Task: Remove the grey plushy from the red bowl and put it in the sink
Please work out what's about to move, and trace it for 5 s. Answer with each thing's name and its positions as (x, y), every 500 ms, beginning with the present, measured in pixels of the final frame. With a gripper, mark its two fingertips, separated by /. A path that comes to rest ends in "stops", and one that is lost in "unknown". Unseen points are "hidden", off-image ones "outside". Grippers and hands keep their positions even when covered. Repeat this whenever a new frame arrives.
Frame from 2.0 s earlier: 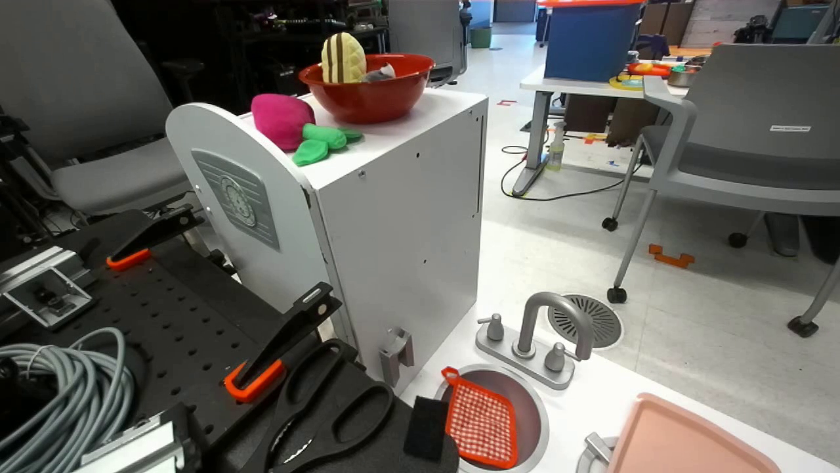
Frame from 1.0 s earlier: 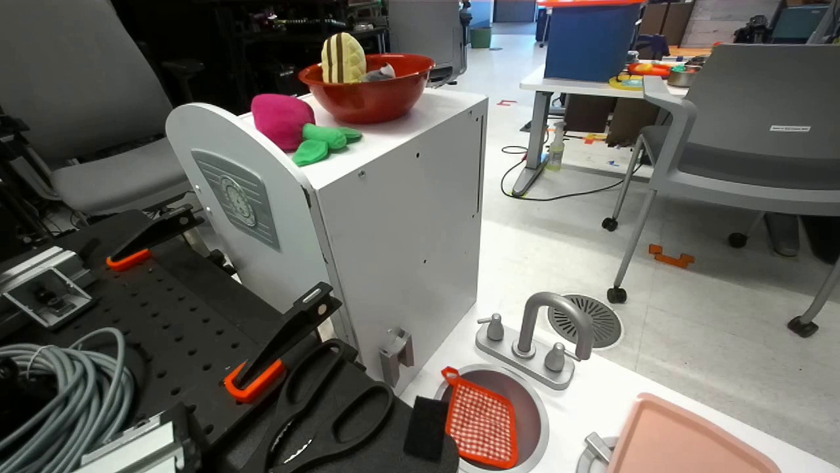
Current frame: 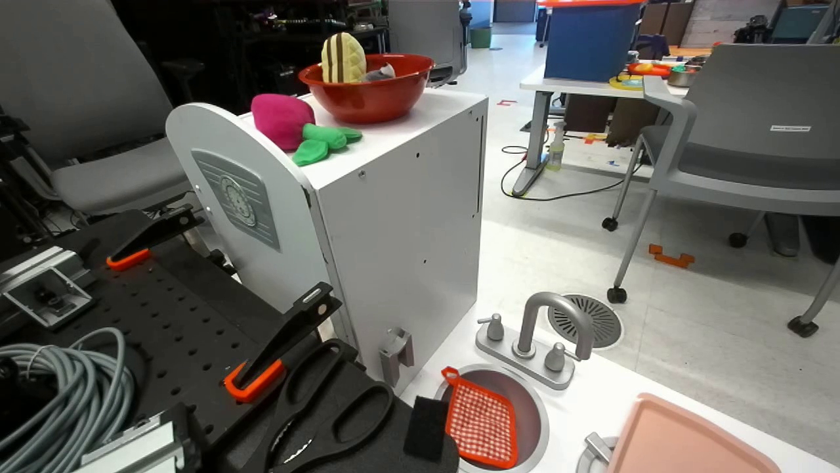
robot gripper: outside outside outside (347, 6)/(422, 11) (335, 13)/(412, 18) (315, 20)/(393, 25) (308, 28)/(386, 34) (308, 31)/(387, 38) (314, 44)/(392, 50) (326, 55)/(400, 61) (351, 66)/(381, 70)

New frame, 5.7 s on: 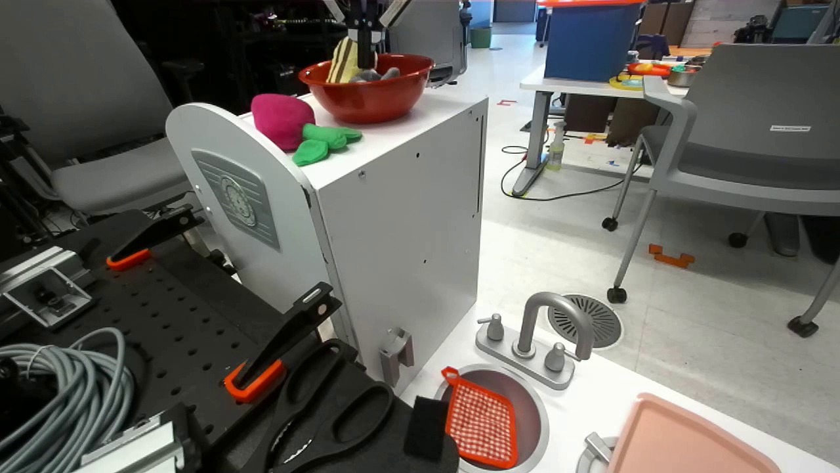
grey plush toy: (375, 84) (375, 85) (374, 85) (374, 85) (374, 85) (374, 86) (375, 86) (379, 74) (387, 42) (392, 27) (395, 36)
robot gripper: (362, 68)/(369, 70) (345, 62)/(384, 67) (328, 56)/(400, 63) (327, 66)/(405, 74) (338, 78)/(402, 76) (355, 82)/(391, 78) (365, 78)/(383, 77) (370, 60)/(380, 60) (377, 27)/(386, 27) (384, 12)/(394, 12) (390, 21)/(400, 21)

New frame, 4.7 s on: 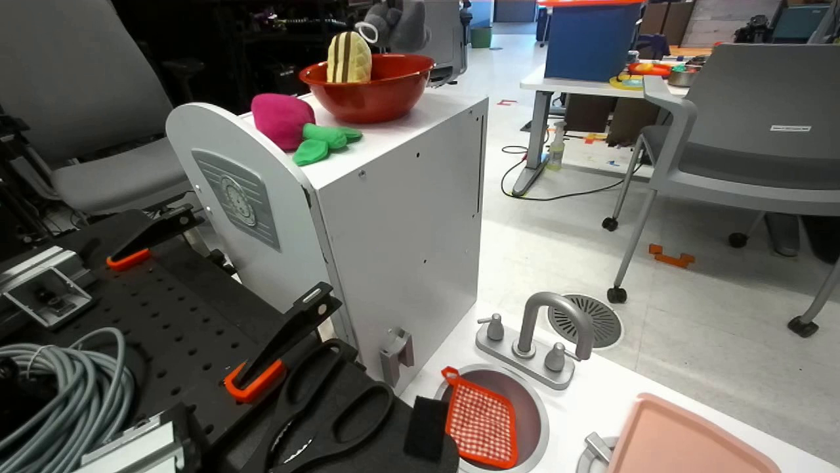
grey plush toy: (394, 26) (397, 45) (400, 63) (423, 62) (440, 61) (471, 63) (496, 67) (499, 63) (495, 99) (465, 368) (459, 426)
robot gripper: (388, 12)/(398, 12) (392, 28)/(402, 29) (396, 45)/(406, 46) (416, 43)/(427, 45) (434, 39)/(445, 42) (463, 39)/(474, 42) (487, 42)/(498, 45) (484, 38)/(496, 41) (480, 40)/(498, 41) (444, 52)/(513, 45) (424, 57)/(507, 51)

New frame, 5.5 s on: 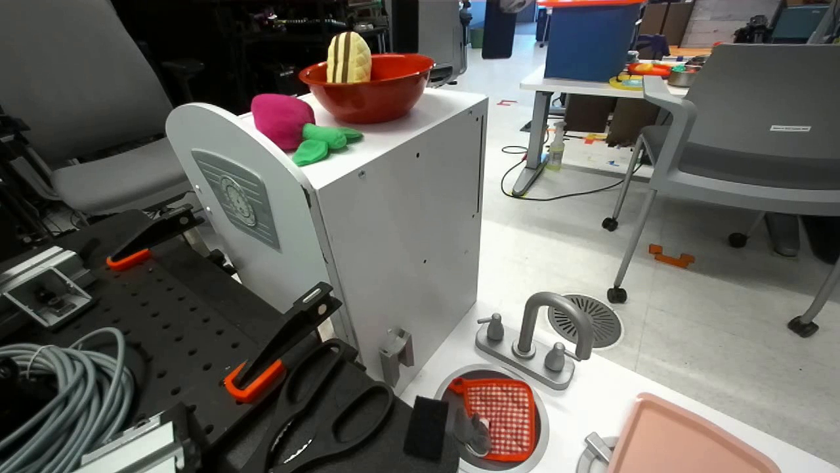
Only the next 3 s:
robot gripper: (406, 60)/(496, 58) (395, 30)/(482, 34) outside outside outside outside outside

